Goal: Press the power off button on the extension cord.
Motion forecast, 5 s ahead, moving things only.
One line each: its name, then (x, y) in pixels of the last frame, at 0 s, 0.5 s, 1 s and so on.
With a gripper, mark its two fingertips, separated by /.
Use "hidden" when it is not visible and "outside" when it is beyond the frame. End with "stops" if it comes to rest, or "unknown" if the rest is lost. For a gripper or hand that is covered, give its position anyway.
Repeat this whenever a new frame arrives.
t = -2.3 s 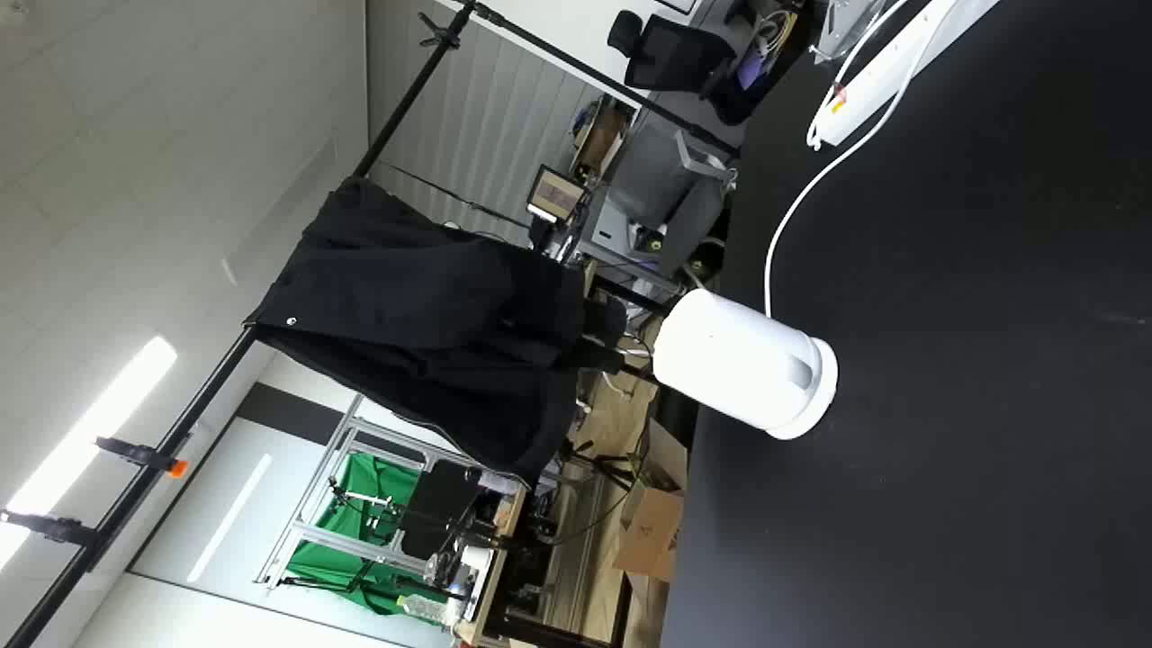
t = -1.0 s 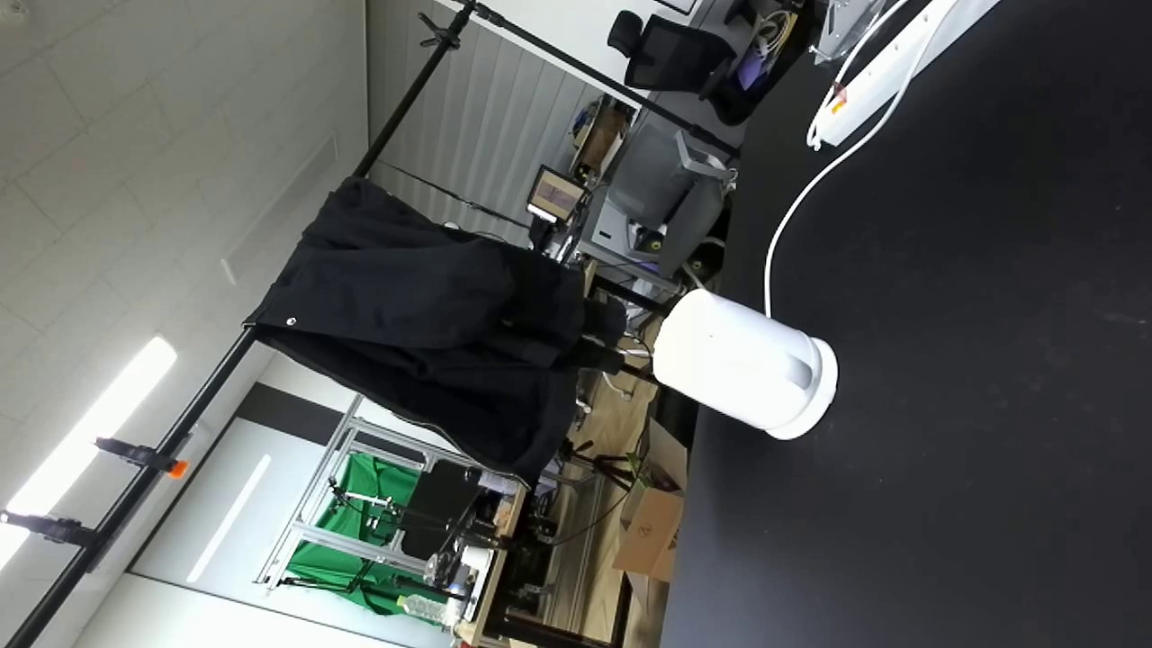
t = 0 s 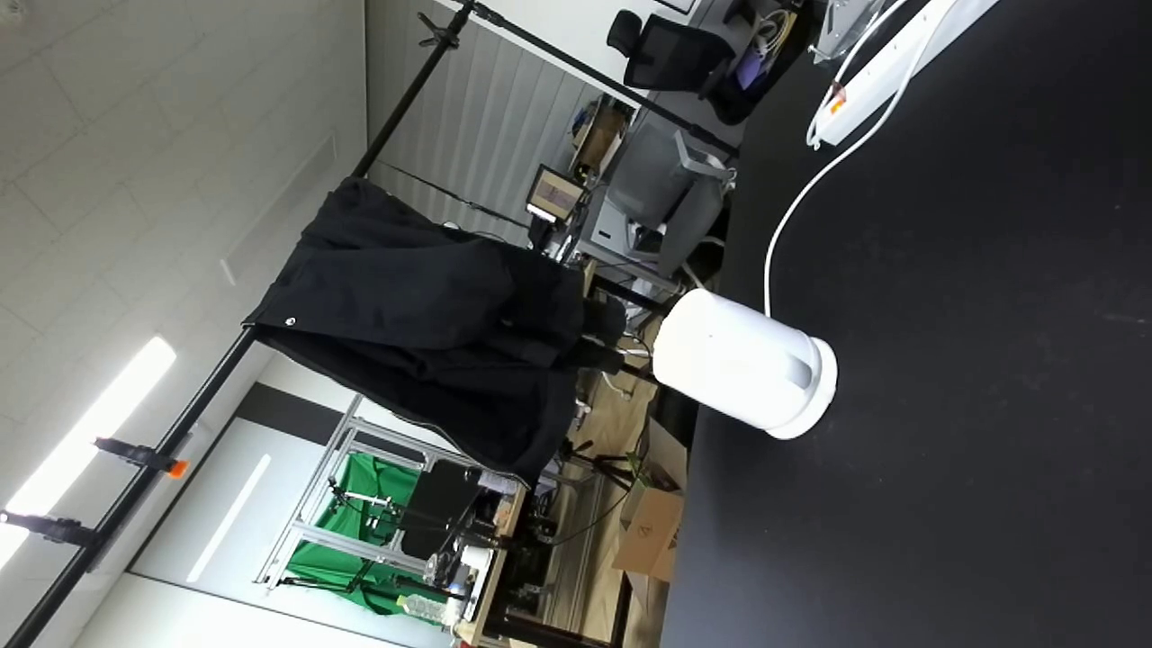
black robot gripper: outside outside outside outside outside (758, 67)/(761, 59) (761, 64)/(764, 56) (770, 56)/(773, 49) (806, 72)/(808, 65) (830, 86)/(834, 79) (830, 89)/(834, 81)

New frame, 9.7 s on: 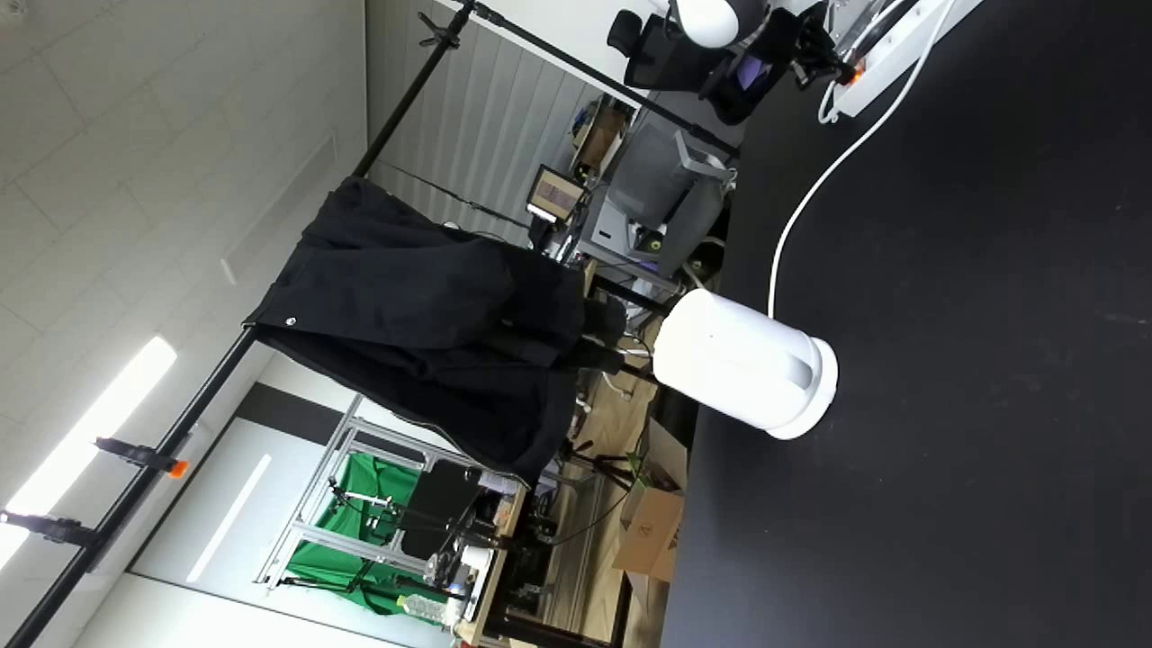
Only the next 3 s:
white power strip: (913, 40) (913, 38) (917, 28) (921, 22) stops
black robot gripper: (850, 79)/(853, 72) (851, 77)/(855, 70) (859, 65)/(863, 58) (870, 51)/(872, 44) (880, 38)/(882, 31) (870, 40)/(872, 33) (805, 47)/(806, 40)

